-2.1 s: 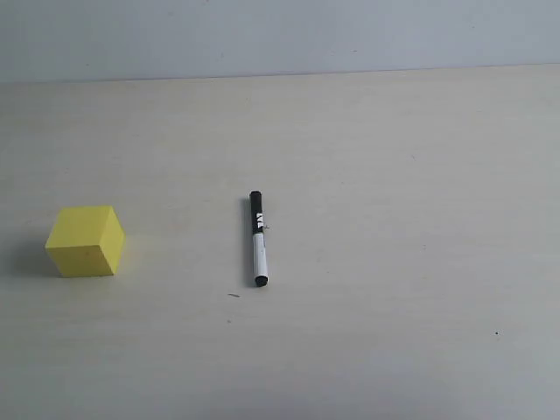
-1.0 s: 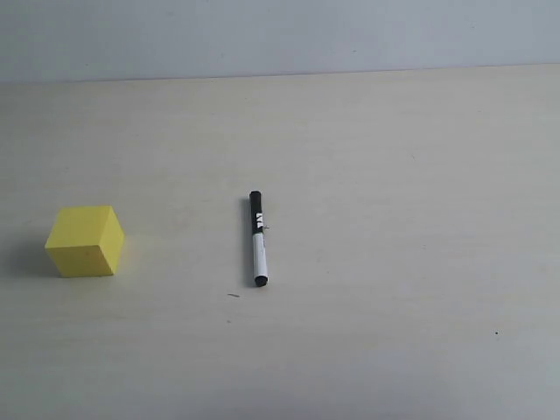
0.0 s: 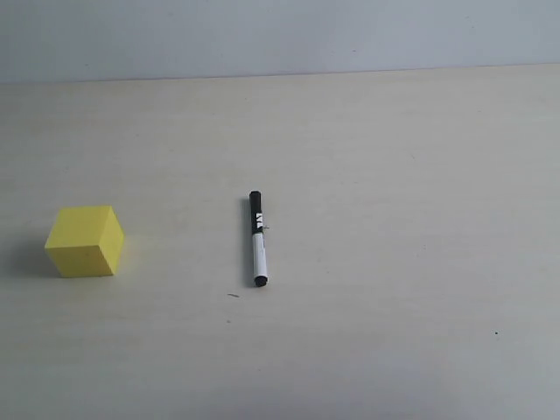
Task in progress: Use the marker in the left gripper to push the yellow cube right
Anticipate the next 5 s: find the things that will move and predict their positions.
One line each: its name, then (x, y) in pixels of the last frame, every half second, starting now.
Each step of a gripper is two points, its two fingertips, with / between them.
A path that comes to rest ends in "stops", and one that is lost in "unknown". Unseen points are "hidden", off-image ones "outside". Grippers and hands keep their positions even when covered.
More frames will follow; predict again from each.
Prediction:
black and white marker: (258, 238) (258, 238) (258, 238) (258, 238) (258, 238) (258, 238) (258, 238) (257, 239) (242, 187) (227, 127) hidden
robot's left gripper: outside (41, 200)/(41, 200) (219, 218)/(220, 218) (260, 218)/(260, 219) (235, 228)/(274, 233) (245, 245)/(282, 247) (245, 248)/(281, 251) (253, 250)/(269, 252) (253, 215)/(269, 218) (130, 94)/(152, 100) outside

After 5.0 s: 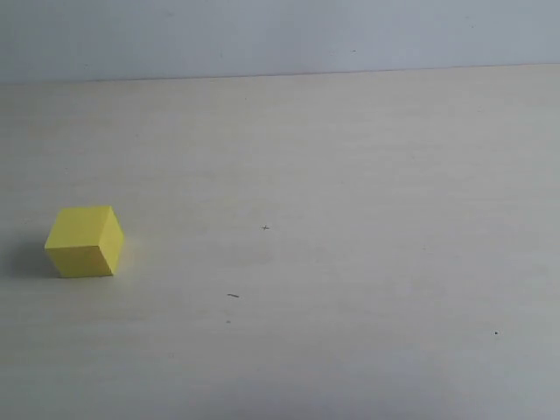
black and white marker: hidden hidden (5, 199) (8, 216) (11, 236) (23, 243) (40, 240) (70, 244) (91, 246) (100, 243) (127, 241)
yellow cube: (85, 241) (85, 241) (85, 241) (85, 241) (85, 241) (109, 241) (148, 241) (187, 243) (210, 244) (222, 243) (247, 241)
robot's left gripper: outside outside outside outside outside outside (65, 231)/(57, 246) (97, 246)/(89, 261) (63, 243)/(58, 258) (108, 233)/(104, 249) (155, 231)/(151, 247)

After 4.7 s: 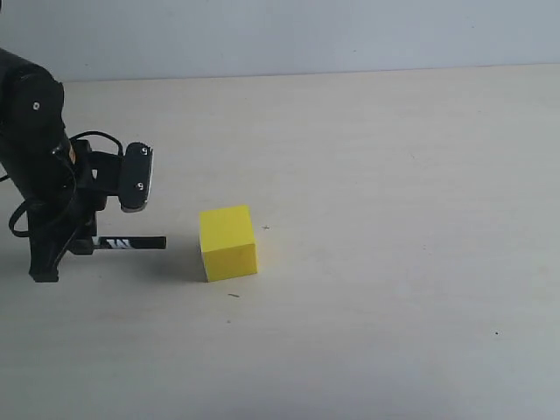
black and white marker: (104, 242) (143, 241) (181, 246) (166, 240) (161, 238) (143, 238) (135, 235) (146, 234) (161, 238) (178, 243) (198, 252)
yellow cube: (227, 242) (260, 240) (274, 242) (277, 242) (277, 242) (277, 242) (277, 242) (277, 242) (291, 243) (309, 244) (333, 248)
robot's left gripper: (89, 239)/(84, 254) (148, 236)/(144, 251) (169, 240)/(164, 256) (150, 235)/(145, 251) (148, 234)/(144, 250) (139, 233)/(133, 249) (117, 231)/(114, 246) (133, 234)/(131, 248) (199, 243)/(196, 259) (185, 244)/(182, 260) (188, 251)/(186, 266)

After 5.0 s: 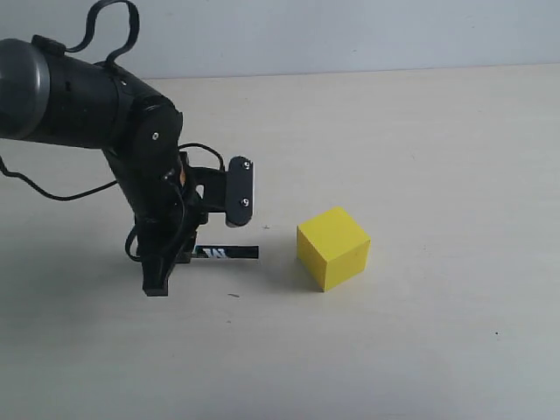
black and white marker: (198, 252) (272, 222) (249, 235) (248, 255) (264, 253) (279, 247) (267, 243) (244, 227) (220, 209) (219, 213) (211, 212)
yellow cube: (333, 248) (363, 235) (363, 235) (372, 235) (389, 235) (405, 234) stops
robot's left gripper: (188, 251)/(186, 266) (261, 222)/(260, 238) (236, 235)/(235, 251) (250, 258)/(249, 274) (270, 240)/(270, 255) (262, 247)/(263, 262) (262, 246)/(264, 260) (224, 229)/(228, 242) (207, 216)/(215, 227) (204, 219)/(213, 230) (199, 222)/(212, 229)

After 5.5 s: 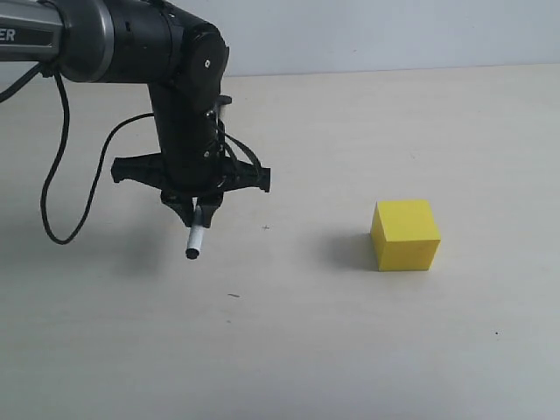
black and white marker: (200, 209) (268, 211) (270, 227) (267, 230) stops
robot's left gripper: (191, 224)/(208, 225) (265, 229)/(281, 225) (267, 244)/(283, 242) (261, 248)/(277, 246) (252, 250)/(286, 246) (251, 237)/(294, 233) (278, 192)/(278, 192) (249, 98)/(250, 98) (223, 39)/(224, 39) outside outside

